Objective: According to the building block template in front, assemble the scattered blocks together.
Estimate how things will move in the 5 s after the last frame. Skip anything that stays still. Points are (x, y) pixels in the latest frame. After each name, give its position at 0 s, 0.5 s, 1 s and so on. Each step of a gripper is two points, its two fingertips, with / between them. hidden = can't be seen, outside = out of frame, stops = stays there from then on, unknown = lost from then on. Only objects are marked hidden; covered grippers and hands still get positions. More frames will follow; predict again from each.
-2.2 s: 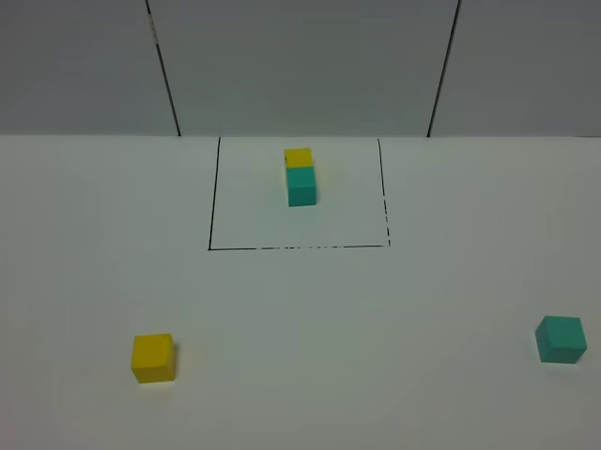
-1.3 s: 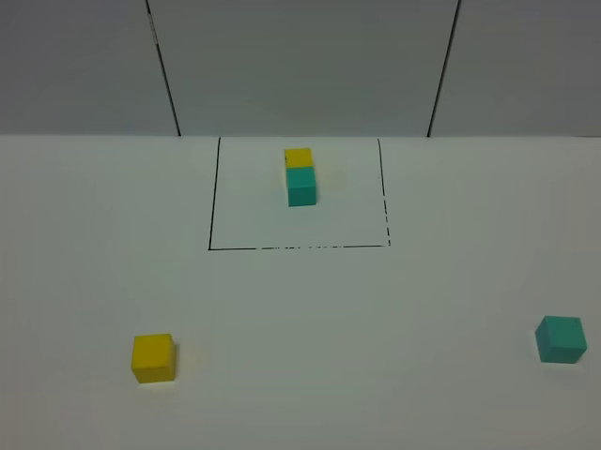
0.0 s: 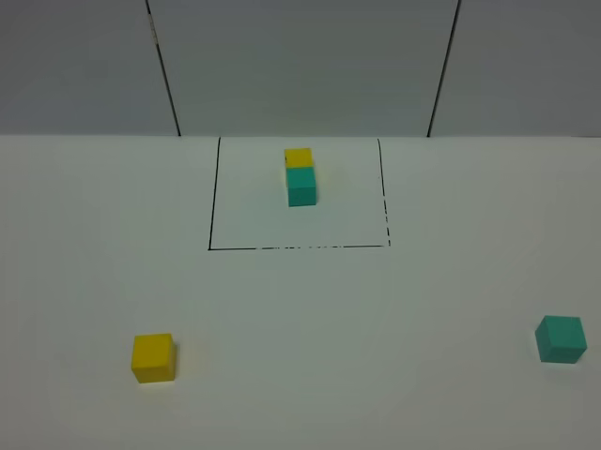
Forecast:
left gripper: outside (1, 398)/(18, 387) (26, 379)/(82, 371) (51, 366)/(133, 359) (74, 366)/(152, 358) (98, 367)/(171, 358) (117, 370)/(186, 359) (121, 376)/(189, 365) (121, 377)/(188, 367) (121, 377)/(185, 368) (122, 377)/(183, 368)

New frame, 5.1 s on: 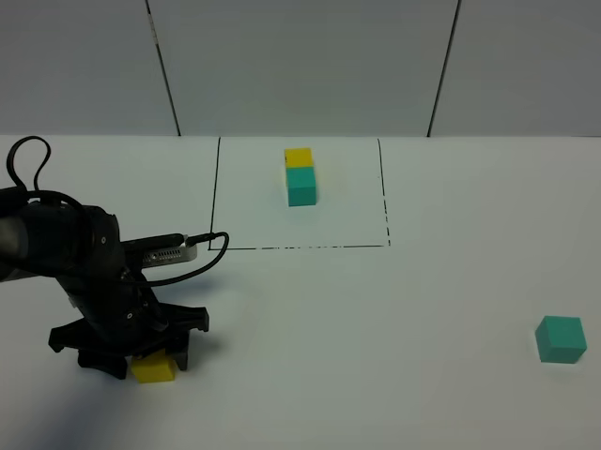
yellow cube: (154, 358) (143, 360) (139, 323) (137, 277) (155, 253) (202, 261) (249, 269) (287, 270) (303, 277) (308, 285) (311, 286)
left gripper: (122, 377)/(183, 368) (121, 376)/(167, 372) (122, 337)/(160, 339) (125, 287)/(156, 296) (146, 264)/(170, 270) (194, 280)/(211, 271) (243, 296)/(253, 272) (280, 299)/(288, 270) (296, 305)/(303, 276) (302, 314)/(307, 284) (304, 317)/(310, 286)

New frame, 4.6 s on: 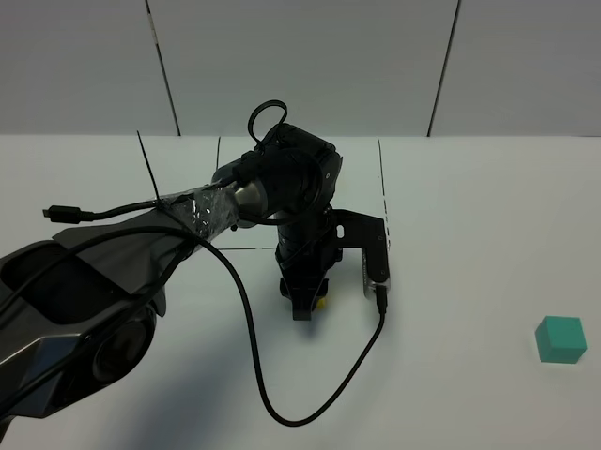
left gripper: (302, 316)/(308, 286) (305, 317)/(310, 286) (307, 318)/(312, 279) (313, 318)/(314, 275) (332, 308)/(322, 264) (246, 189)/(261, 167) (194, 117)/(224, 109) outside outside outside outside

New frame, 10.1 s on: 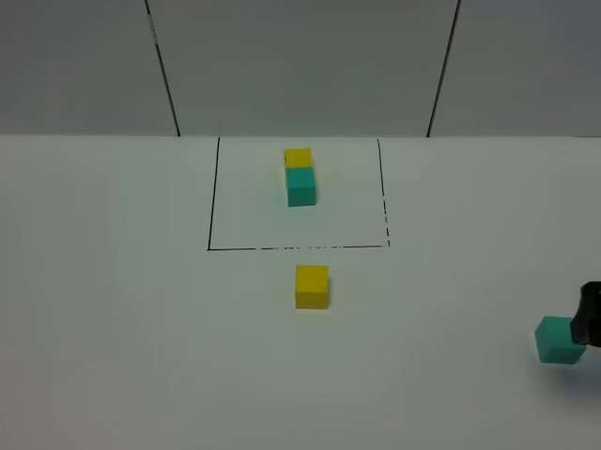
teal cube: (561, 339) (561, 339) (561, 339) (561, 339) (561, 339) (561, 339) (561, 339) (561, 339) (556, 337) (523, 311) (477, 289)
right gripper: (576, 341)/(599, 348) (545, 326)/(599, 331) (520, 328)/(599, 331) (515, 334)/(599, 336) (515, 340)/(599, 341) (514, 351)/(599, 351) (514, 357)/(599, 357) (523, 356)/(588, 357) (535, 357)/(576, 355) (519, 342)/(536, 317) (489, 326)/(485, 290)

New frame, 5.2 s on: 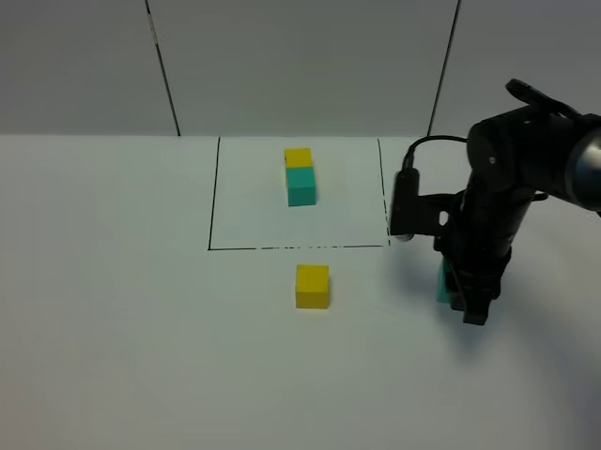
teal cube: (458, 283) (391, 274) (368, 277) (360, 284) (356, 288) (350, 288) (346, 289) stops
right gripper: (474, 321)/(466, 286) (408, 304)/(397, 274) (383, 307)/(373, 277) (371, 314)/(364, 284) (364, 319)/(360, 288) (358, 320)/(355, 289) (354, 322)/(351, 290) (349, 320)/(348, 288) (341, 309)/(346, 275) (334, 297)/(345, 263) (330, 291)/(344, 255)

